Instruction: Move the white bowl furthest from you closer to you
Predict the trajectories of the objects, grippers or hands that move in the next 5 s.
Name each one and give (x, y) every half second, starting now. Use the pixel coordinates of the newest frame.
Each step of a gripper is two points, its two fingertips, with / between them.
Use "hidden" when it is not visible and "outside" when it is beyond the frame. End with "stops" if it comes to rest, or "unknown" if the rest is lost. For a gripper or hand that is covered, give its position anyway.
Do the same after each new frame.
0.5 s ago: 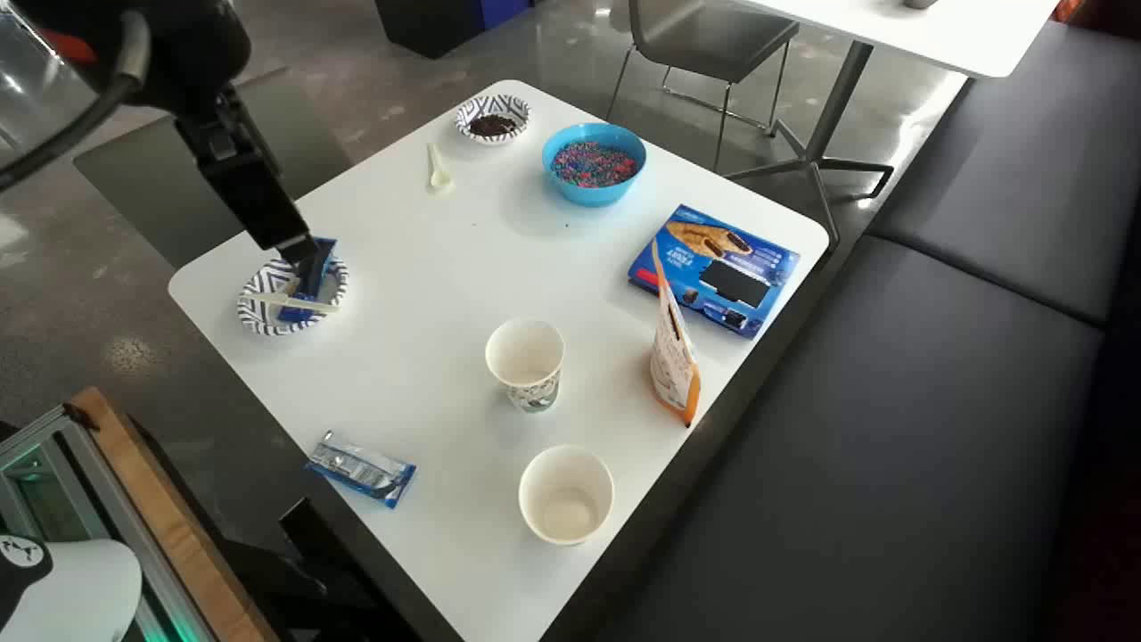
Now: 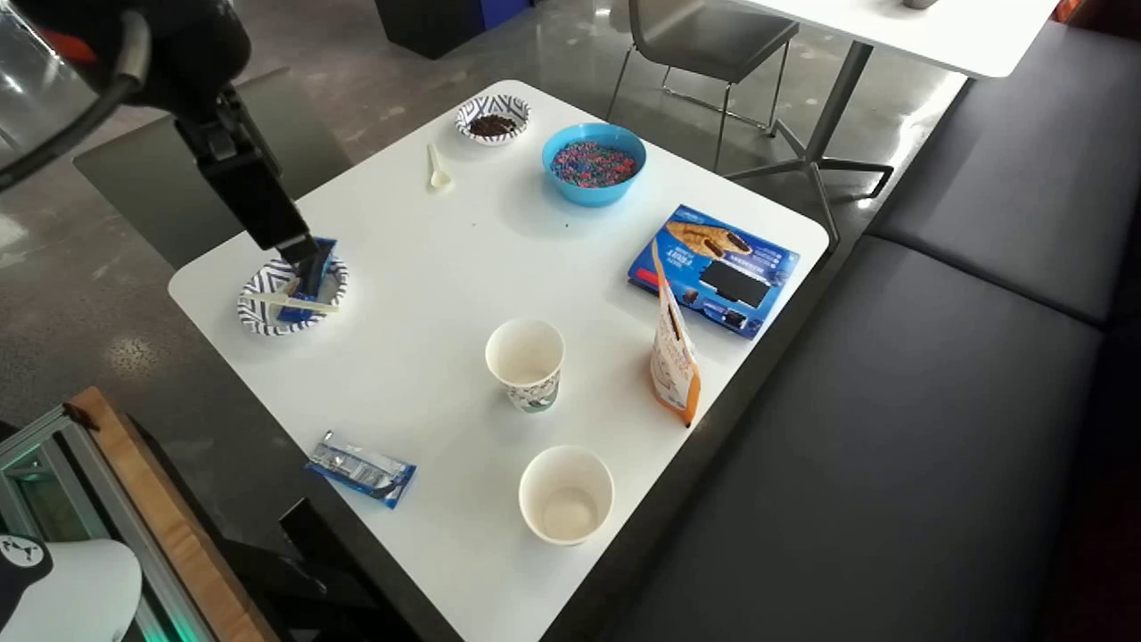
gripper: (307, 257)/(264, 182) (314, 224)/(265, 158) (364, 62)/(296, 44) (406, 8)/(336, 13) (432, 31)/(374, 51) (451, 76)/(409, 103) (462, 98)/(426, 127) (463, 97)/(427, 126) (473, 107)/(438, 135) (478, 119)/(451, 143) (480, 130)/(470, 139)

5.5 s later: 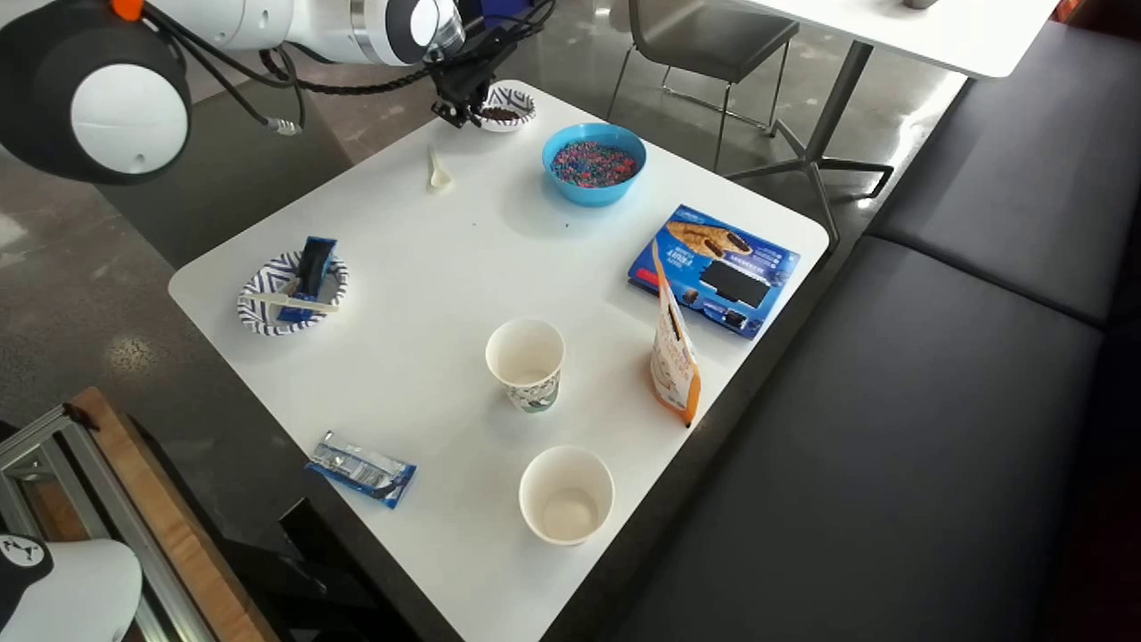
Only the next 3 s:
white patterned paper bowl with dark pieces: (501, 107) (500, 105) (485, 128) (470, 190) (465, 245) (498, 261) (505, 270)
gripper: (480, 124)/(478, 126) (478, 118)/(475, 120) (457, 135)/(455, 136) (441, 185)/(438, 186) (441, 236)/(439, 236) (475, 248)/(473, 247) (473, 237)/(450, 232)

